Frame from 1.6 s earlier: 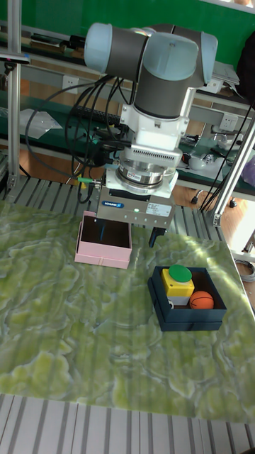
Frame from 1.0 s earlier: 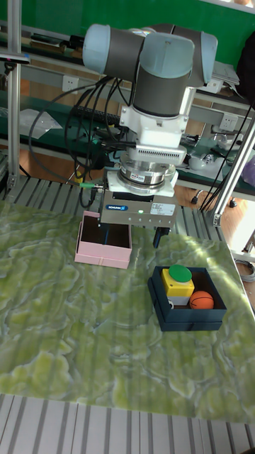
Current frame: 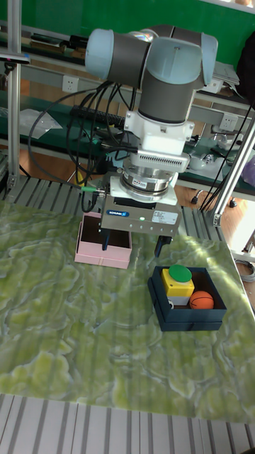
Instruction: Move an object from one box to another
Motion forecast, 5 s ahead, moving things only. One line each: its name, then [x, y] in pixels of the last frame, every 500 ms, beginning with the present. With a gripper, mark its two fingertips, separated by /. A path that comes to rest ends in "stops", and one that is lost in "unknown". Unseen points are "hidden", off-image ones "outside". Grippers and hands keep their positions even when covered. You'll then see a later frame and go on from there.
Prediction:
two-finger robot gripper: [104, 250]/[157, 257] [105, 250]/[157, 257] [105, 251]/[158, 258] [106, 251]/[158, 259] [107, 252]/[160, 259] [108, 252]/[161, 258] [110, 253]/[163, 258] [112, 260]/[167, 264] [121, 267]/[175, 268] [133, 272]/[185, 270] [145, 277]/[196, 273]

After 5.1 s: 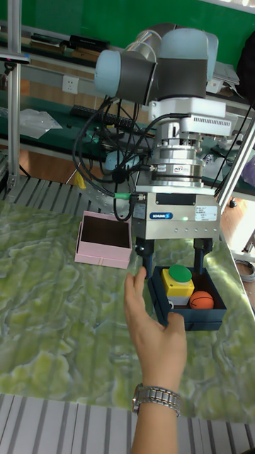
two-finger robot gripper: [148, 278]/[198, 274] [149, 271]/[189, 268] [150, 265]/[180, 263] [151, 260]/[175, 259] [156, 263]/[186, 262] [162, 268]/[191, 269] [167, 274]/[197, 276] [169, 276]/[198, 279] [168, 276]/[196, 280] [167, 276]/[195, 280] [166, 276]/[194, 280]

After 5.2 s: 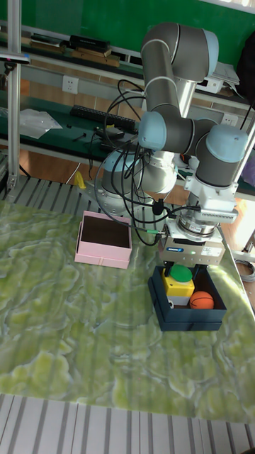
yellow box with green push button: [178, 286] [178, 286] [179, 286] [180, 284] [181, 282] [183, 274] [178, 264] [169, 253] [153, 243] [134, 233] [130, 231]
two-finger robot gripper: [166, 276]/[194, 280] [167, 276]/[194, 280] [167, 276]/[194, 280] [169, 274]/[195, 278] [171, 270]/[196, 275] [173, 262]/[200, 267] [169, 252]/[195, 257] [159, 242]/[186, 245] [143, 232]/[170, 235] [124, 222]/[150, 225] [119, 220]/[146, 223]

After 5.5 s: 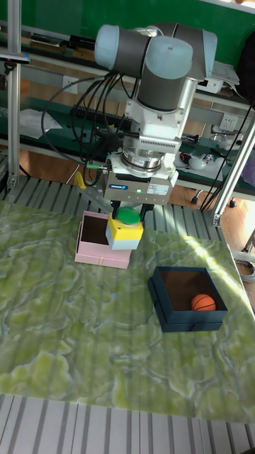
yellow box with green push button: [125, 229] [120, 226] [113, 221] [109, 221] [106, 224] [104, 226] [103, 228] [101, 231] [100, 233] [99, 234] [98, 235]
two-finger robot gripper: [114, 219]/[141, 221] [109, 215]/[136, 218] [103, 210]/[128, 215] [98, 211]/[124, 215] [96, 214]/[121, 217] [93, 217]/[118, 220] [92, 220]/[116, 222] [91, 223]/[115, 225] [90, 225]/[114, 227] [89, 226]/[113, 228] [88, 227]/[112, 229]

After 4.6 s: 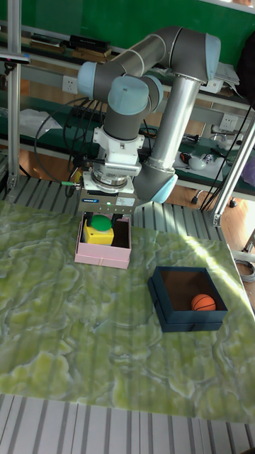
yellow box with green push button: [99, 234] [98, 235] [98, 236] [98, 237] [99, 239] stops
two-finger robot gripper: [88, 226]/[112, 228] [88, 227]/[112, 229] [87, 228]/[112, 229] [86, 229]/[113, 230] [86, 229]/[113, 230] [92, 229]/[119, 229] [108, 232]/[135, 231] [131, 242]/[158, 240] [154, 252]/[181, 249] [168, 259]/[193, 255] [169, 262]/[187, 258]

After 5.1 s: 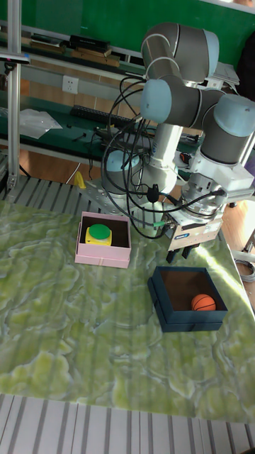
two-finger robot gripper: [169, 263]/[185, 258] [176, 275]/[190, 268] [185, 289]/[196, 281] [192, 302]/[202, 292] [193, 306]/[203, 296] [194, 309]/[204, 299] [195, 311]/[203, 300] [195, 313]/[203, 302] [195, 316]/[203, 305] [195, 316]/[203, 306] [194, 315]/[202, 304]

